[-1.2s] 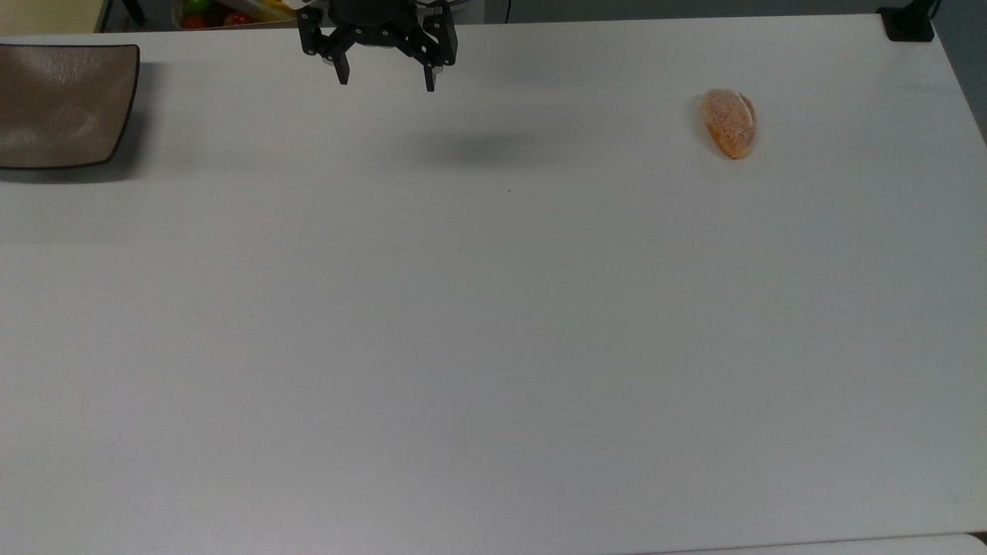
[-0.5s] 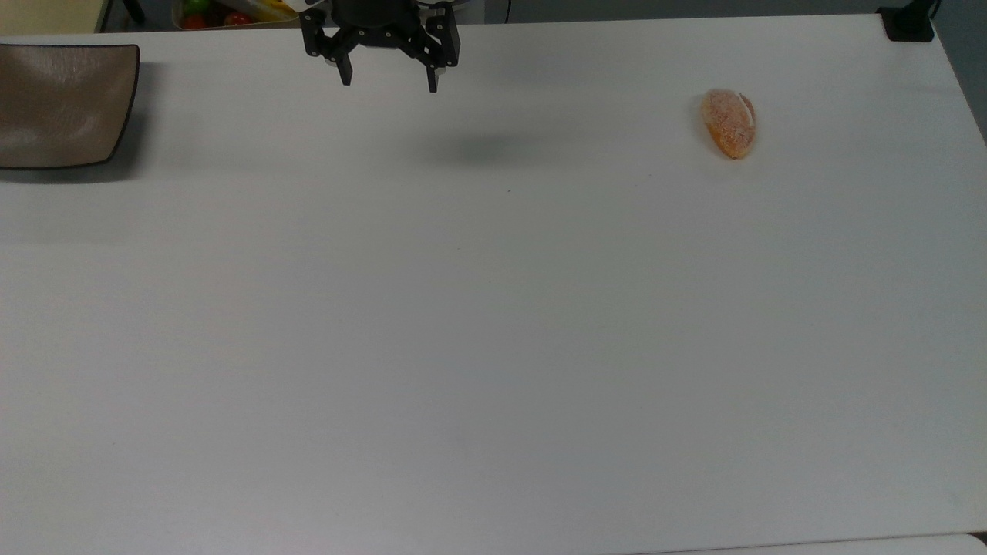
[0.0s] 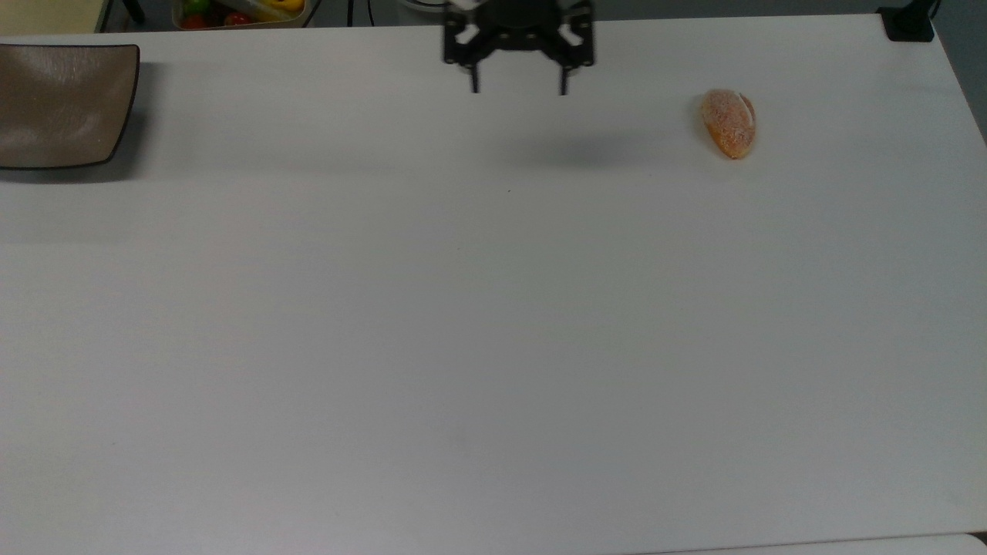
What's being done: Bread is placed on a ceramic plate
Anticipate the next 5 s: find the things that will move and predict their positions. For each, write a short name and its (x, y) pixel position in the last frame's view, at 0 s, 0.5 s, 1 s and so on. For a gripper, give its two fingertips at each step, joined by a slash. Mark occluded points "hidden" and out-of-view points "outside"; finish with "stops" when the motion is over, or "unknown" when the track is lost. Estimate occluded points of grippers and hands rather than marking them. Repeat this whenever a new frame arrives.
oval bread roll: (728, 123) (728, 123) (728, 123) (728, 123) (728, 123) (731, 123) (727, 122) (622, 139) (501, 157) (375, 157) (290, 141)
gripper: (476, 87)/(556, 89) (595, 81)/(670, 74) (674, 94)/(740, 77) (709, 110)/(766, 95) (711, 122)/(764, 107) (727, 122)/(746, 117) (732, 120)/(745, 117) (636, 129)/(650, 127) (494, 150)/(510, 150) (370, 148)/(386, 149) (286, 135)/(303, 136)

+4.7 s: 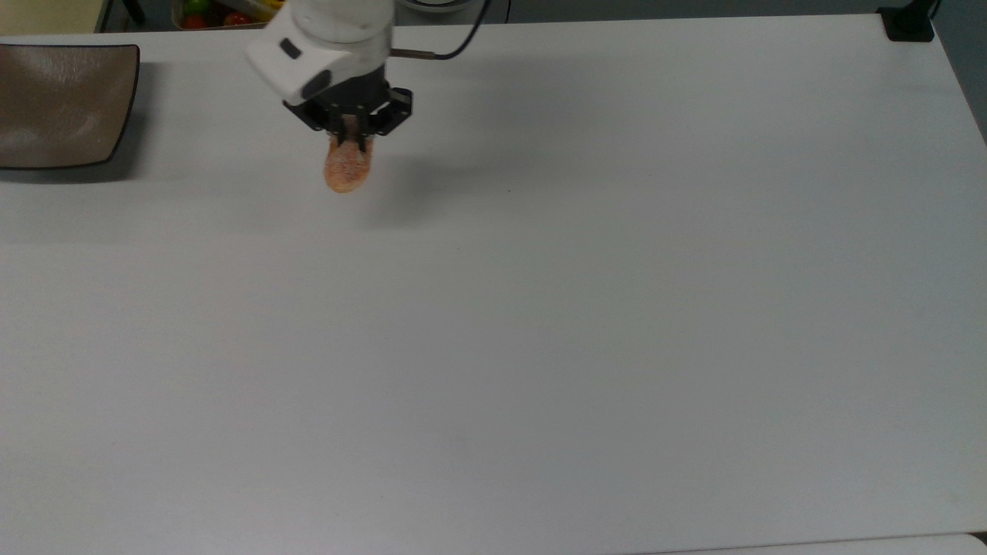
oval bread roll: (350, 153) (257, 133) (142, 102) (84, 88) (45, 83) (55, 96) (61, 105) stops
gripper: (341, 145)/(357, 146) (247, 125)/(264, 126) (126, 86)/(144, 89) (37, 56)/(55, 61) (38, 77)/(56, 83) (25, 76)/(76, 92) (10, 73)/(79, 97) (30, 26)/(100, 47) (184, 22)/(260, 33) (320, 25)/(402, 31) (393, 54)/(475, 57)

